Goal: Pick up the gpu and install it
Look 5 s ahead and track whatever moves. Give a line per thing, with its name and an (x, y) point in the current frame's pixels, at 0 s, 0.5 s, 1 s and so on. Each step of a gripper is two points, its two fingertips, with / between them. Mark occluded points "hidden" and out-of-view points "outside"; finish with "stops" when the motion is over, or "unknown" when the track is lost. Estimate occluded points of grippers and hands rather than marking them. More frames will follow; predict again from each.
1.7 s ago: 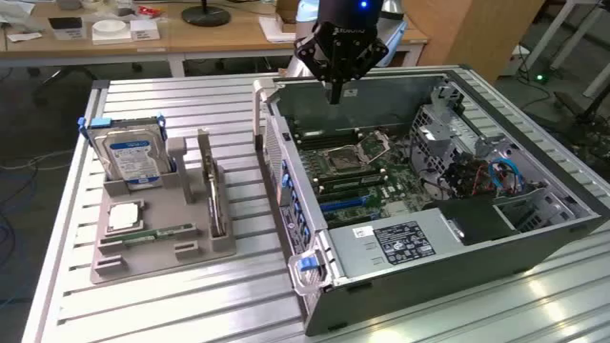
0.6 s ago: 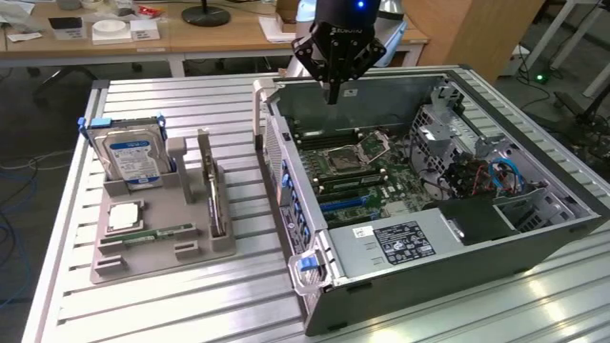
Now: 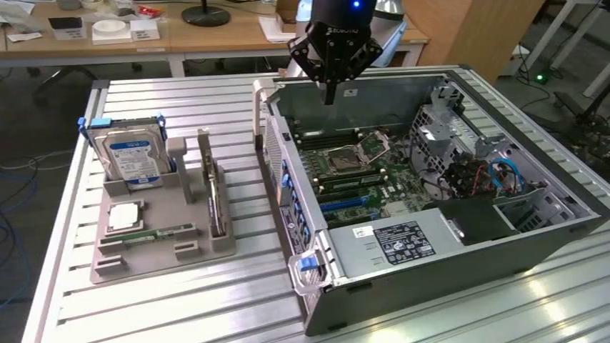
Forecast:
gripper: (326, 101)/(326, 101) (321, 102)/(321, 102) (318, 102)/(317, 102) (315, 102)/(315, 102) (312, 103)/(312, 103) (309, 103)/(309, 103) (307, 103)/(306, 103) (304, 103)/(304, 103) (301, 104)/(301, 104) (298, 104)/(297, 104) (294, 104)/(294, 104)

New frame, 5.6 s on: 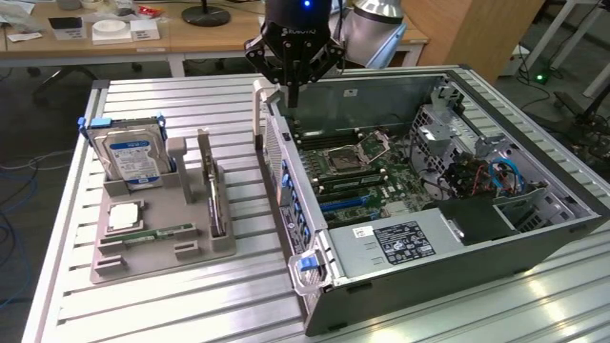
gripper: (290, 105)/(290, 105) (287, 105)/(287, 105) (284, 105)/(284, 105) (281, 105)/(281, 105) (278, 106)/(278, 106) (275, 106)/(275, 106) (272, 106)/(272, 106) (269, 107)/(269, 107) (266, 107)/(265, 107) (262, 107)/(262, 107) (258, 108)/(257, 108)

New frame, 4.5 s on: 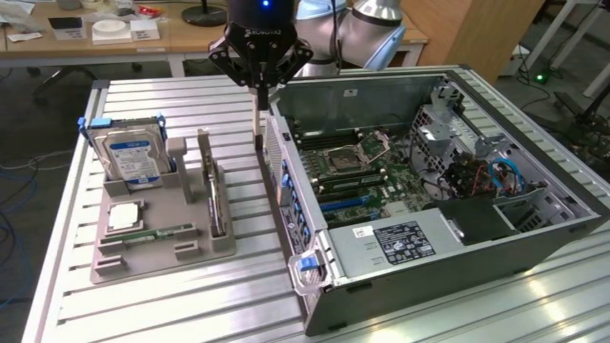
gripper: (262, 107)/(262, 107) (258, 108)/(257, 108) (254, 108)/(253, 108) (250, 108)/(249, 108) (245, 109)/(245, 109) (240, 109)/(240, 109) (236, 110)/(235, 110) (230, 110)/(230, 110) (226, 111)/(225, 111) (220, 111)/(219, 111) (213, 112)/(212, 112)

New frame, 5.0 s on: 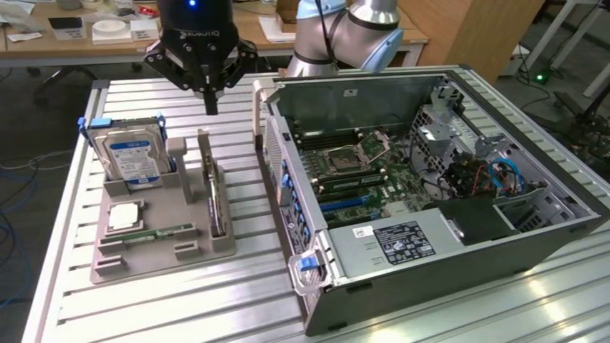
gripper: (213, 112)/(212, 112) (206, 112)/(205, 112) (199, 113)/(198, 113) (190, 114)/(190, 114) (183, 115)/(182, 115) (183, 115)/(182, 115) (183, 115)/(182, 115) (183, 115)/(182, 115) (191, 114)/(174, 115) (197, 114)/(167, 115) (201, 114)/(162, 117)

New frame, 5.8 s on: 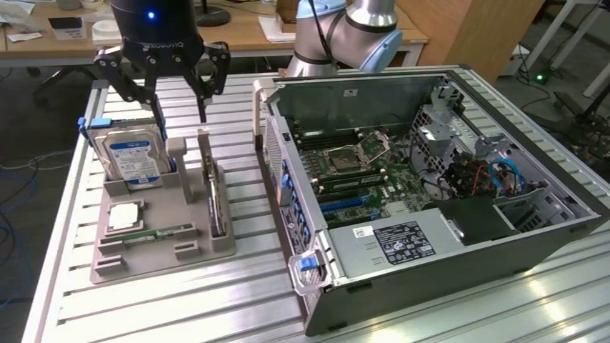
gripper: (201, 119)/(163, 123) (202, 123)/(164, 126) (203, 126)/(165, 130) (203, 130)/(166, 134) (205, 133)/(168, 138) (208, 136)/(172, 141) (210, 138)/(173, 142) (210, 140)/(174, 144) (211, 141)/(175, 145) (214, 142)/(173, 147) (216, 148)/(175, 153)

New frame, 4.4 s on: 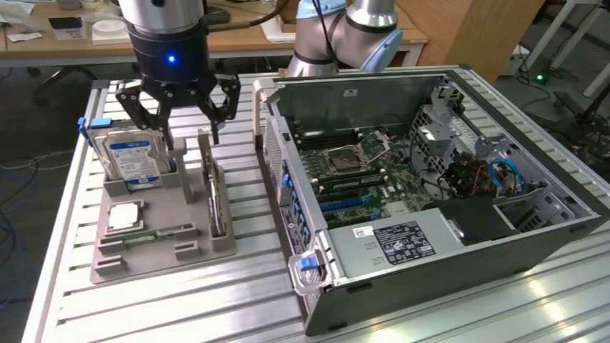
gripper: (212, 142)/(175, 146) (216, 146)/(175, 151) (217, 155)/(176, 160) (221, 157)/(181, 163) (225, 160)/(185, 165) (226, 166)/(186, 172) (227, 170)/(187, 176) (229, 173)/(189, 179) (231, 176)/(192, 181) (232, 179)/(194, 185) (232, 182)/(194, 188)

